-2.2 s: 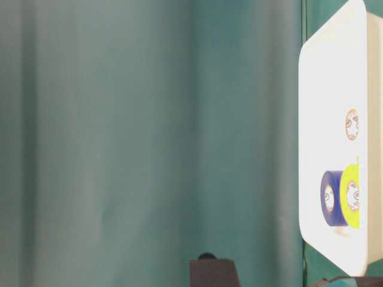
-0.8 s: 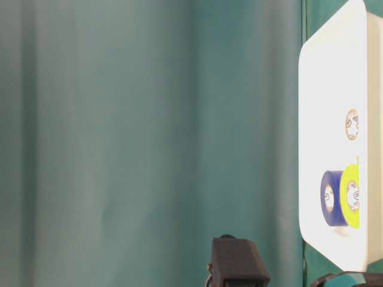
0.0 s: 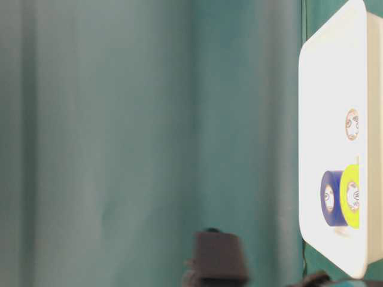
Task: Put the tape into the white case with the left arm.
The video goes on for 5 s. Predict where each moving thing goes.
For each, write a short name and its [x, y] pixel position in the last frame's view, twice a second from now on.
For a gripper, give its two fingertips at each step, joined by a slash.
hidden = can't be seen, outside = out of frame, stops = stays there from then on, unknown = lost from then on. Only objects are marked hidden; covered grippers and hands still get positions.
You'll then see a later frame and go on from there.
red tape roll: hidden hidden [321, 176] [304, 151] [309, 142] [319, 138] [330, 134] stops
black robot gripper: outside outside [342, 173]/[317, 172] [322, 144]/[301, 143] [320, 140]/[299, 139] [324, 142]/[301, 143] [327, 145]/[302, 146] [337, 180]/[305, 171] [352, 234]/[312, 212] [326, 267]/[290, 238] [309, 283]/[276, 250]

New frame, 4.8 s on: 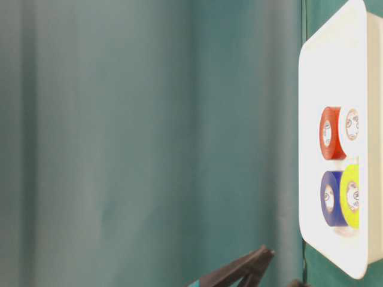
black robot gripper: [306, 286]/[274, 252] [313, 277]/[280, 245] [320, 269]/[287, 238] [370, 189]/[328, 170] [382, 121]/[362, 112] [382, 67]/[382, 56] outside outside outside outside outside

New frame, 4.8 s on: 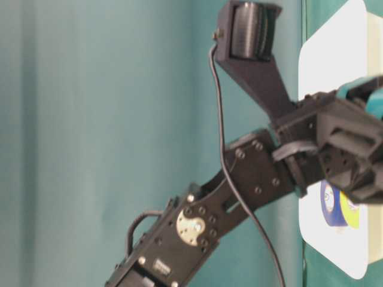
teal tape roll: hidden hidden [337, 59] [319, 71] [316, 61] [322, 52] [339, 62] [351, 68] stops
black robot gripper: outside outside [376, 57]/[338, 54] [350, 68]/[318, 67] [344, 58]/[315, 59] [351, 47]/[323, 49] [357, 47]/[322, 48] [364, 84]/[321, 76] [368, 147]/[320, 123] [371, 209]/[320, 171] [368, 276]/[317, 220]

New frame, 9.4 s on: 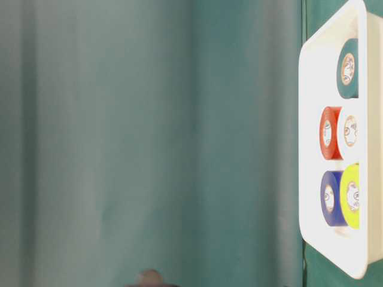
black tape roll: hidden hidden hidden [329, 124] [303, 94] [295, 92] [310, 88] [330, 80] stops
black robot gripper: outside outside outside [323, 122]/[306, 121] [299, 94]/[286, 96] [292, 92]/[279, 94] [297, 97]/[278, 99] [305, 101]/[277, 106] [300, 120]/[272, 122] [296, 114]/[267, 116] [297, 121]/[268, 122]

